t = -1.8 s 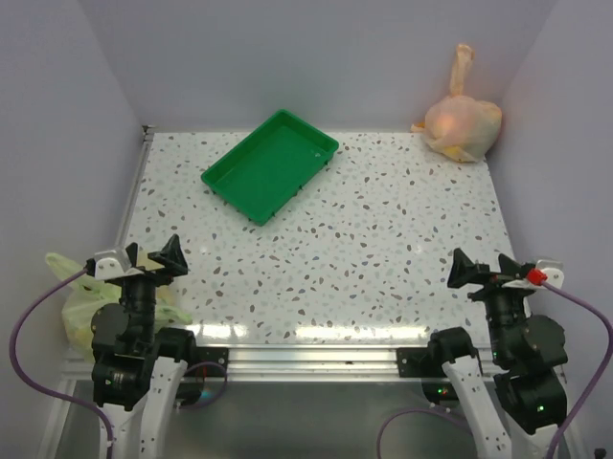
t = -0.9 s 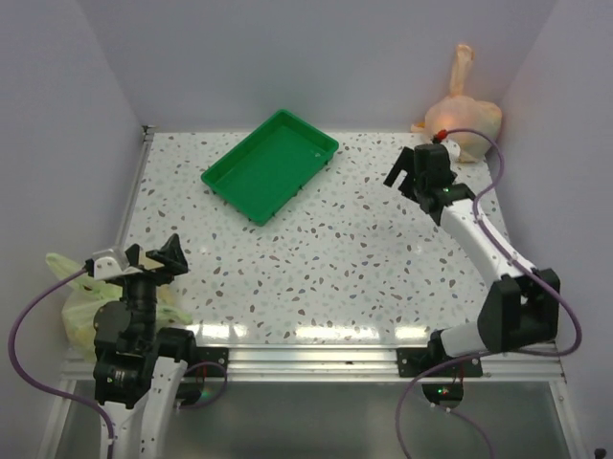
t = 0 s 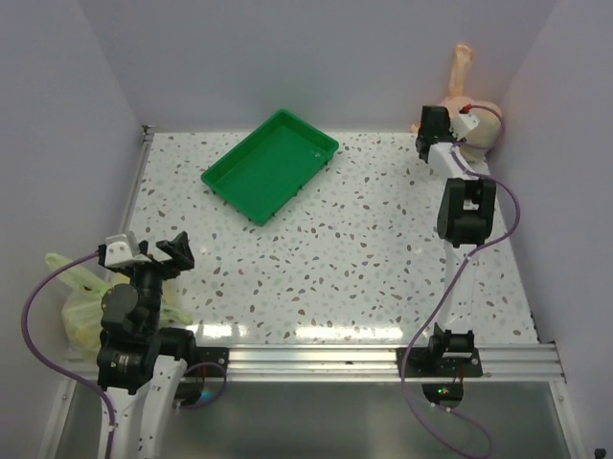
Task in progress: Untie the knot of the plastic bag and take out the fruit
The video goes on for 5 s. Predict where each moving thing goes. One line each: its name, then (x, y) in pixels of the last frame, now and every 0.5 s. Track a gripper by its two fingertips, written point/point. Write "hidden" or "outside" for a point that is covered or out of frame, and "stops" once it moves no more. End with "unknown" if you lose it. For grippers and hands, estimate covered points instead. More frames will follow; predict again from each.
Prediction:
orange plastic bag: (462, 126) (437, 149) (408, 197) (389, 227) (385, 230) (380, 230) (345, 224) (327, 238) (338, 252) stops
robot's left gripper: (146, 240)/(183, 231) (145, 240)/(183, 232) (150, 236)/(187, 231) (192, 225)/(223, 222) (204, 229)/(234, 231) (206, 233)/(236, 237) (207, 233)/(237, 237) (218, 237)/(245, 243) (246, 236)/(271, 244) (270, 213)/(299, 218) (270, 217)/(301, 221)
robot's right gripper: (436, 139)/(445, 149) (436, 163)/(436, 163) (386, 230)/(386, 230) (406, 248)/(435, 259) (365, 216)/(402, 214) (356, 219)/(382, 213) (343, 203)/(343, 203) (359, 257)/(359, 257) (364, 229)/(396, 233) (339, 229)/(368, 231) (353, 174)/(390, 176)

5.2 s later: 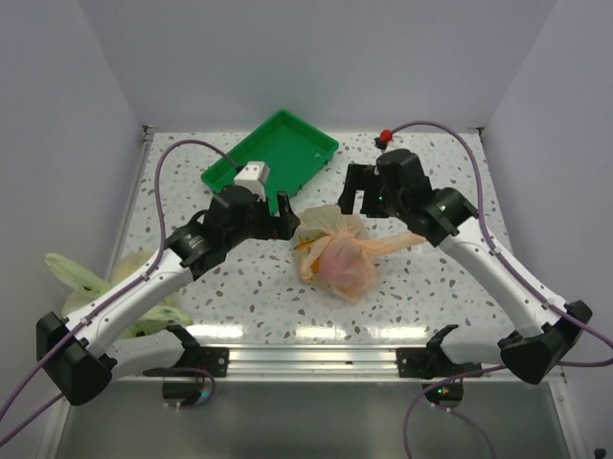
orange plastic bag: (337, 252) (337, 253) (340, 253) (343, 255) (344, 250) (342, 242) (344, 247) (348, 249) (347, 249) (338, 235) (335, 236)
robot's left gripper: (266, 217)/(298, 220) (270, 220)/(302, 222) (300, 207)/(332, 210) (321, 219)/(350, 220) (335, 229)/(335, 229) (283, 202)/(283, 202) (289, 219)/(289, 219) (291, 223)/(291, 223) (281, 227)/(281, 227) (269, 225)/(274, 225) (302, 203)/(336, 210)
robot's right gripper: (341, 201)/(374, 202) (334, 250)/(357, 254) (346, 241)/(346, 241) (348, 246)/(348, 246) (355, 251)/(355, 251) (411, 245)/(411, 245) (372, 218)/(398, 211) (357, 235)/(380, 224) (383, 223)/(383, 223) (394, 200)/(394, 200) (383, 207)/(383, 207)

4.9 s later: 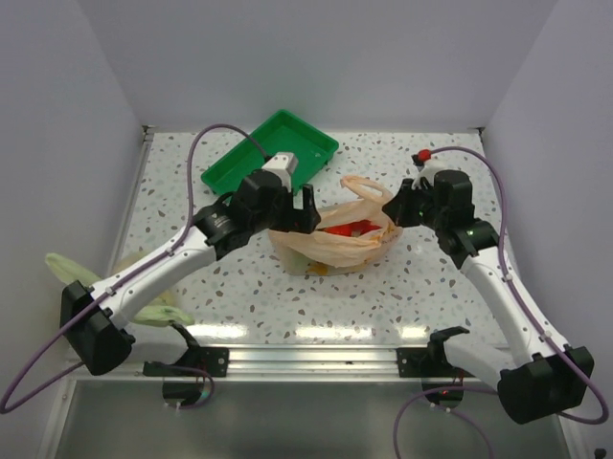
orange plastic bag: (335, 235) (335, 237) (336, 239) (340, 237) (343, 236) (343, 241) (337, 254) (332, 259) stops
red-orange tomato: (337, 235) hidden hidden (338, 236) (338, 236) hidden hidden hidden (339, 249) stops
robot's left gripper: (286, 212)/(318, 217) (307, 219)/(340, 228) (251, 226)/(270, 227) (268, 233)/(268, 233) (282, 225)/(282, 225) (286, 234)/(286, 234) (283, 251)/(283, 251) (281, 250)/(283, 251) (282, 253)/(284, 254) (279, 259)/(288, 262) (296, 226)/(321, 237)
robot's right gripper: (384, 207)/(384, 207) (384, 208)/(384, 208) (407, 211)/(407, 211) (409, 209)/(437, 217) (363, 194)/(393, 181) (325, 254)/(346, 240) (317, 313)/(332, 298) (302, 258)/(324, 235) (333, 253)/(355, 225) (351, 230)/(351, 230) (347, 228)/(347, 228)

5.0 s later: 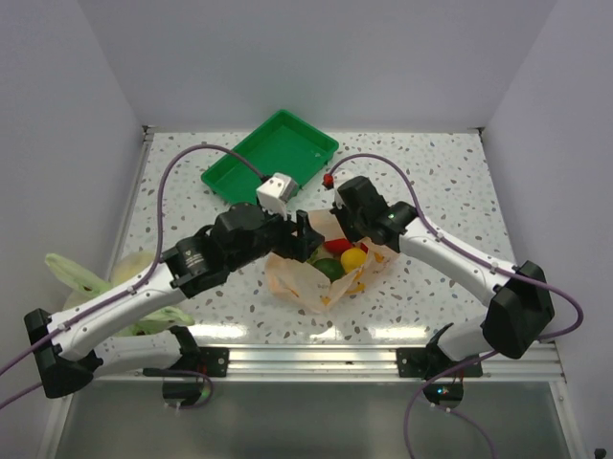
robot's left gripper: (300, 227)/(324, 238) (304, 278)/(324, 288) (288, 286)/(311, 299) (294, 272)/(321, 284) (302, 264)/(329, 274) (312, 264)/(338, 274) (317, 265)/(347, 273) (319, 270)/(350, 277) (315, 275)/(346, 273) (319, 283)/(346, 276) (317, 280)/(342, 278)
robot's right gripper: (347, 228)/(347, 228) (354, 219)/(354, 219) (362, 217)/(366, 217) (361, 225)/(392, 223) (382, 280)/(392, 280) (382, 286)/(392, 287) (380, 286)/(391, 286) (379, 287)/(392, 287) (379, 286)/(392, 286) (375, 284)/(388, 284) (376, 283)/(387, 283)

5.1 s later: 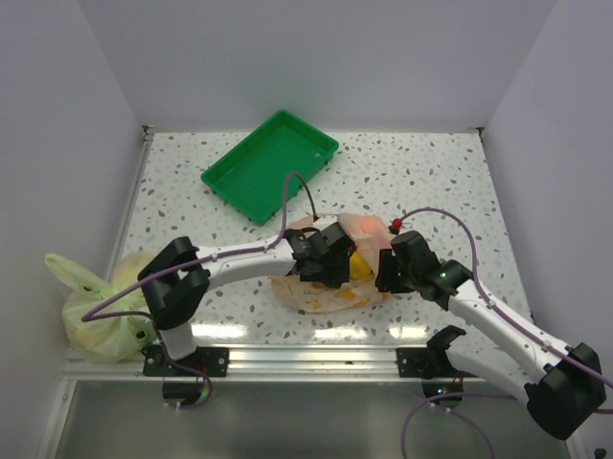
dark green avocado: (332, 276) hidden hidden (244, 174) hidden (234, 172) (236, 174) (237, 173) (237, 173) hidden hidden
yellow lemon: (358, 266) (357, 265) (357, 265) (357, 265) hidden hidden hidden hidden hidden (251, 186) (253, 200)
red-orange tomato: (343, 249) (343, 249) (343, 249) (343, 249) hidden hidden hidden hidden hidden (350, 269) (350, 263)
robot's left gripper: (319, 278)/(345, 279) (314, 207)/(340, 207) (234, 183)/(255, 173) (227, 174)/(255, 163) (322, 228)/(355, 240) (334, 264)/(365, 278) (337, 259)/(369, 269) (337, 265)/(361, 272) (323, 225)/(349, 231) (243, 185)/(266, 180) (237, 185)/(267, 180)
robot's right gripper: (376, 283)/(388, 282) (379, 280)/(390, 280) (377, 275)/(388, 274) (377, 275)/(389, 274) (381, 273)/(390, 272) (387, 280)/(387, 280) (386, 279)/(386, 279) (385, 277)/(385, 277) stops

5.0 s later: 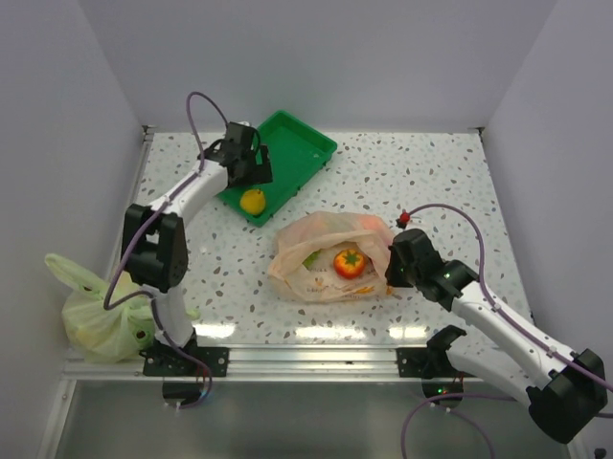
red-orange tomato: (350, 263) (349, 264) (351, 266) (350, 269) (342, 258) (311, 197) (256, 164) (254, 170) stops
robot's left gripper: (237, 184)/(268, 180) (315, 220)/(347, 237) (333, 263)/(360, 284) (333, 262)/(361, 279) (331, 265)/(354, 278) (291, 195)/(319, 200) (246, 164)/(270, 159) (235, 164)/(265, 161) (289, 176)/(323, 188) (329, 256)/(351, 281) (319, 251)/(340, 269)

